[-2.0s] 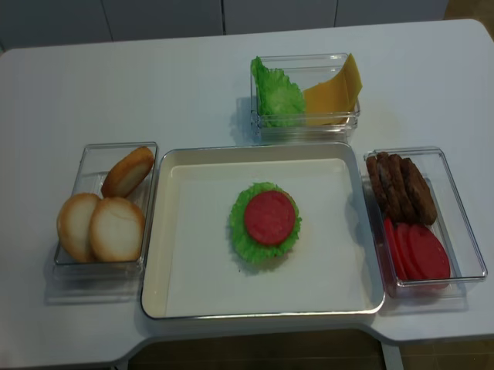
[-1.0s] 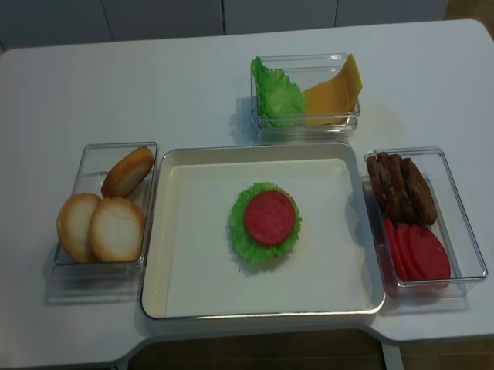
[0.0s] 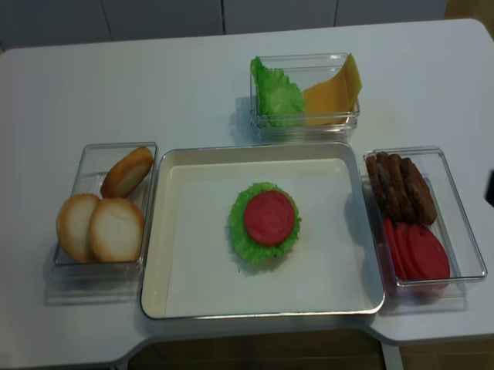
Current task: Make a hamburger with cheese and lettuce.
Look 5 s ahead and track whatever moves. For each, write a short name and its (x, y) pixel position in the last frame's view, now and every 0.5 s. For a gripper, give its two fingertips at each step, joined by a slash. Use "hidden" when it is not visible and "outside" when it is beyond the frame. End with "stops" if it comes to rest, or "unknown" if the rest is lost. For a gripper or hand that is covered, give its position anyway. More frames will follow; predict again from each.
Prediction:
black robot gripper: outside (440, 141)/(451, 141) (388, 171)/(399, 170) (357, 193)/(373, 191) (358, 194)/(378, 191) (360, 198)/(380, 193) (364, 198)/(381, 194) (366, 197)/(381, 193) stops

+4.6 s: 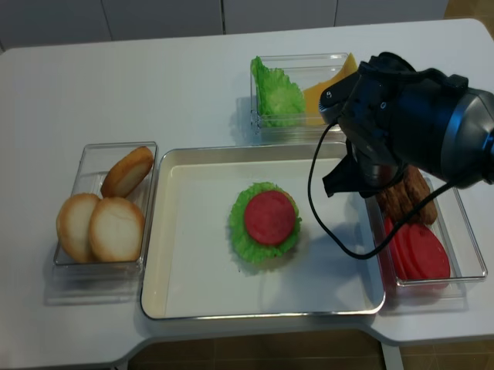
black robot gripper: (368, 195)/(381, 192) (368, 194)/(381, 191) (371, 181)/(383, 179) (371, 176)/(385, 174) (365, 181)/(382, 177) (357, 184)/(379, 177) (358, 190)/(381, 183) (362, 190)/(383, 184) (371, 186)/(384, 182) (372, 184)/(385, 180) (374, 180)/(386, 175)

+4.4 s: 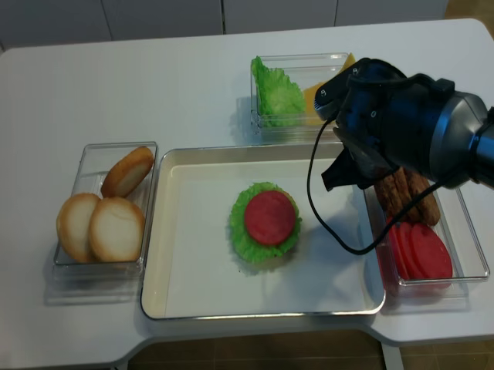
brown meat patty: (381, 184) (383, 181) (384, 179) (385, 176) (386, 173) (387, 170) (388, 168) (393, 169) (367, 176) (332, 182) (310, 170)
black robot gripper: (372, 186)/(384, 181) (373, 181)/(386, 177) (375, 176)/(387, 172) (376, 171)/(388, 167) (378, 165)/(390, 162) (380, 159)/(392, 156) (382, 154)/(394, 152) (386, 154)/(399, 151) (360, 163)/(373, 160) (323, 173)/(336, 169) (302, 162)/(315, 157)

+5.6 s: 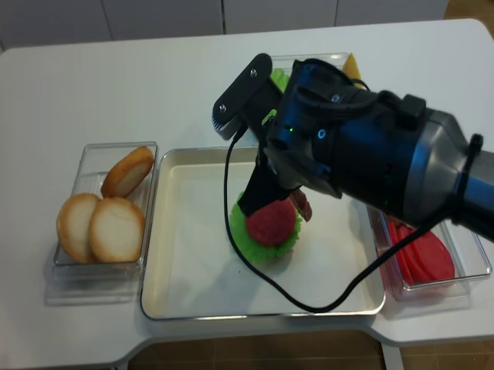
brown meat patty: (294, 194) (294, 188) (294, 181) (293, 188) (291, 194) (288, 196) (284, 201) (279, 209) (277, 212) stops
black robot gripper: (286, 189)/(298, 183) (286, 183)/(298, 177) (286, 178)/(297, 172) (284, 185)/(296, 179) (283, 190)/(294, 184) (277, 192)/(291, 184) (267, 196)/(289, 185) (252, 203)/(281, 190) (252, 204)/(282, 192) (269, 199)/(295, 189) (289, 193)/(311, 185)

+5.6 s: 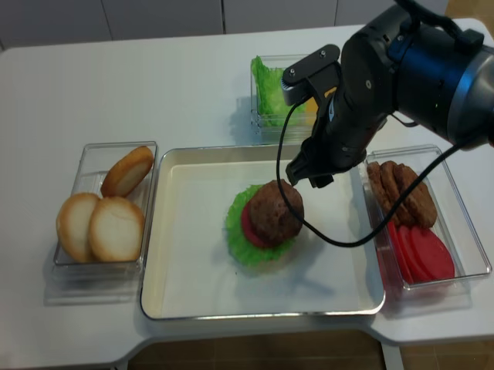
brown meat patty: (276, 212) (276, 212) (275, 213) (272, 214) (268, 216) stops
red tomato slice: (266, 221) (266, 221) (265, 222) (262, 223) (258, 225) stops
green lettuce leaf: (261, 225) (261, 225) (260, 225) (257, 227) (254, 229) stops
black robot gripper: (315, 185)/(330, 180) (311, 198)/(324, 193) (305, 204)/(318, 199) (305, 201)/(318, 197) (308, 194)/(323, 190) (337, 178)/(353, 173) (406, 171)/(422, 167) (451, 192)/(467, 191) outside outside outside

